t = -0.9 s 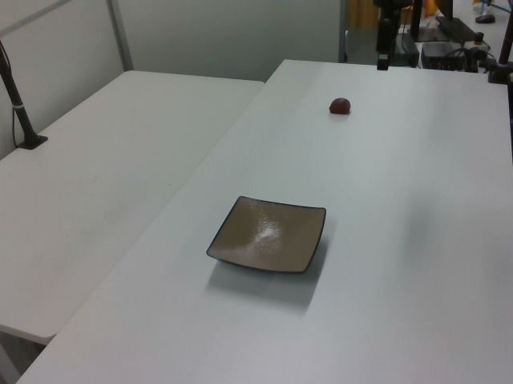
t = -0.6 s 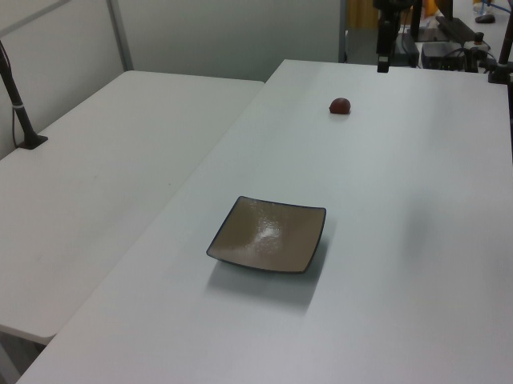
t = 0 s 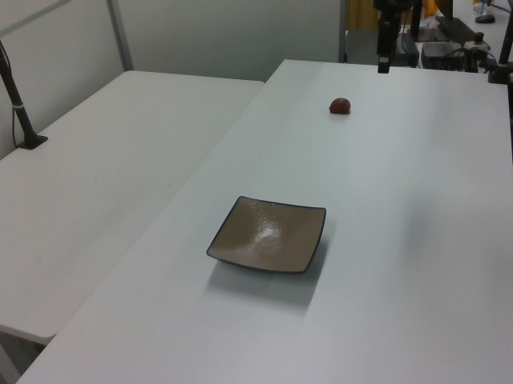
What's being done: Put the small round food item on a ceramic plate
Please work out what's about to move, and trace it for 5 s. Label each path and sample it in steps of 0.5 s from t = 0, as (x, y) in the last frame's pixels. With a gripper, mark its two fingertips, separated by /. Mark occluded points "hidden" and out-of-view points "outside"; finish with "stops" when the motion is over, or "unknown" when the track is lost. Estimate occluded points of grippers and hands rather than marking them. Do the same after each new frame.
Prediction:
small round reddish-brown food item: (340, 106) (340, 106) (340, 106) (340, 106) (340, 106) (340, 106) (340, 106) (340, 106) (340, 107) (339, 106) (343, 65)
gripper: (390, 58)/(384, 74) (391, 57)/(386, 72) (387, 53)/(384, 67) (368, 35)/(360, 49) (357, 40)/(345, 53) (349, 62)/(339, 77) (347, 87)/(338, 102) (345, 98)/(338, 112) (342, 104)/(339, 110) (340, 105)/(339, 106) (343, 66)/(342, 67)

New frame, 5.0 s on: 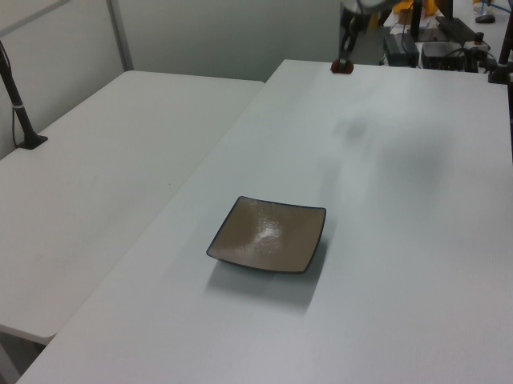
small round reddish-brown food item: (342, 66) (357, 42) (362, 59) (337, 95) (294, 156) (277, 208) (274, 233) stops
gripper: (342, 68)/(342, 69) (356, 39)/(356, 40) (362, 61)/(362, 62) (336, 97)/(336, 99) (292, 159)/(291, 161) (276, 208)/(275, 211) (274, 233)/(272, 238) (278, 223)/(269, 244) (275, 208)/(264, 230) (336, 112)/(323, 131) (388, 52)/(371, 66)

